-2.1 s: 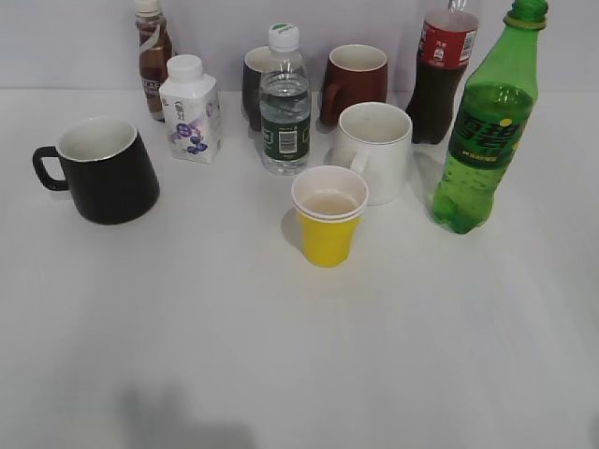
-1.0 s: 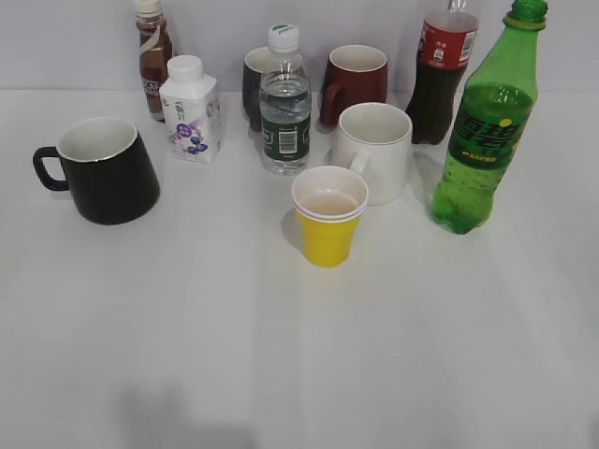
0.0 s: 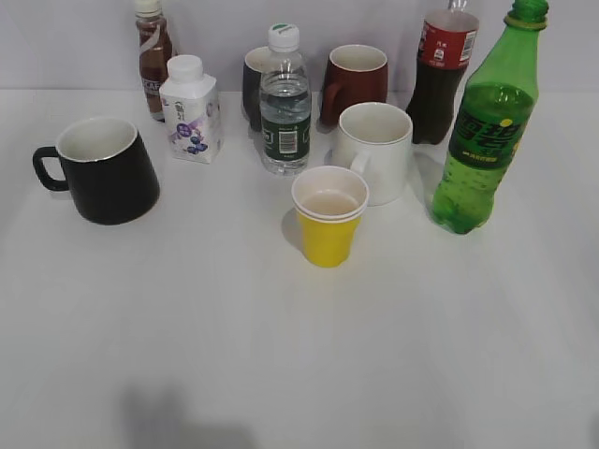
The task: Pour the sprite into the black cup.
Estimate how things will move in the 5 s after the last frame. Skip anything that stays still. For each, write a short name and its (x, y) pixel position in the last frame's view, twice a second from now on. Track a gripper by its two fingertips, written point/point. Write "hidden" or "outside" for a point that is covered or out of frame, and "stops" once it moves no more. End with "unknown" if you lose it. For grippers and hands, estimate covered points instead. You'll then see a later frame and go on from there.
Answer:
black mug: (104, 170) (104, 170) (104, 170) (106, 168) (115, 161) (127, 160) (136, 159) (137, 158) (131, 150) (117, 133) (101, 114)
robot's left gripper: outside outside (16, 164)/(42, 167) (30, 158)/(56, 161) (57, 136)/(77, 140) (74, 130)/(93, 136) (89, 135)/(107, 142) (92, 127)/(110, 134) (102, 125)/(107, 127) (64, 101)/(69, 103) (47, 72)/(52, 74)

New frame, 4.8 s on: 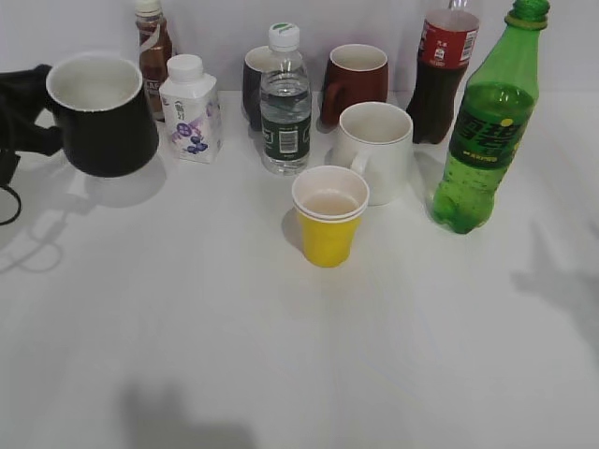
black mug: (100, 115) (102, 111) (105, 106) (124, 124) (181, 162) (226, 180) (246, 181) (249, 171) (257, 178) (259, 183) (259, 184)
green sprite bottle: (488, 124) (488, 124) (488, 124) (486, 121) (460, 108) (427, 80) (400, 59) (398, 50) (401, 40) (404, 23) (404, 16)
robot's left gripper: (48, 81)/(53, 82) (50, 74)/(55, 76) (54, 63)/(59, 65) (75, 75)/(80, 78) (158, 128)/(163, 131) (180, 124)/(184, 128) (202, 125)/(207, 128) (198, 113)/(203, 117) (209, 120)/(214, 123) stops
robot's right gripper: outside outside (506, 177)/(559, 163) (458, 142)/(502, 124) (409, 139)/(435, 122) (398, 93)/(425, 52) (396, 84)/(408, 31) (397, 59)/(399, 2) (401, 46)/outside (407, 32)/outside (406, 25)/outside

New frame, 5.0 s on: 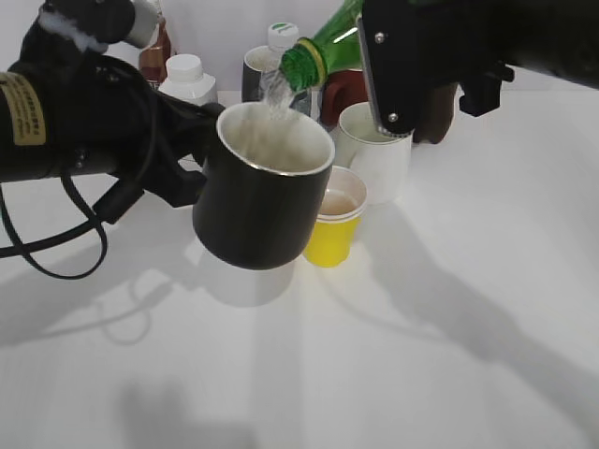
black mug: (259, 184) (258, 186) (247, 172) (198, 134) (93, 117) (121, 183) (124, 191) stops
green sprite bottle: (404, 16) (404, 22) (384, 49) (432, 44) (504, 69) (509, 96) (509, 97) (511, 106) (512, 115) (516, 134) (515, 138)
robot's left gripper: (210, 124)/(214, 128) (209, 125)/(213, 129) (203, 121)/(208, 125) (147, 81)/(152, 84) (27, 101)/(33, 102) (63, 163)/(67, 163) (67, 174)/(71, 175) (54, 177)/(70, 178) (41, 186)/(59, 188) (25, 174)/(45, 177) (23, 161)/(44, 164)
robot's right gripper: (406, 25)/outside (406, 31)/outside (388, 72)/(394, 17) (380, 68)/(414, 33) (470, 69)/(511, 59) (468, 97)/(508, 85) (468, 96)/(508, 85) (468, 96)/(508, 84) (484, 89)/(526, 78) (481, 141)/(520, 133) (472, 145)/(534, 133)

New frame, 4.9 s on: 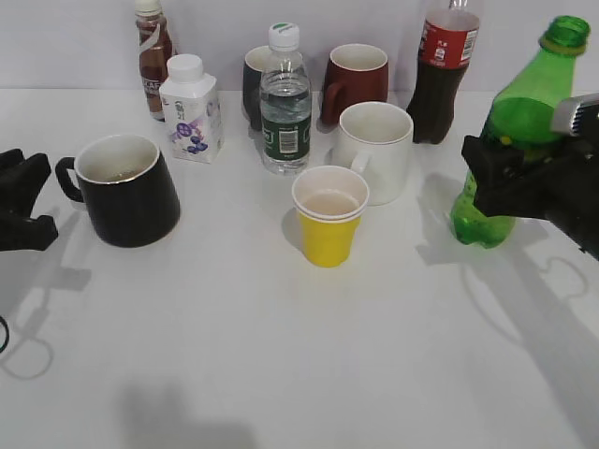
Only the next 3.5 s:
robot's left gripper: (22, 159)/(43, 163) outside/(18, 133) outside stops
robot's right gripper: (476, 147)/(531, 136) (488, 58)/(556, 47) outside outside stops

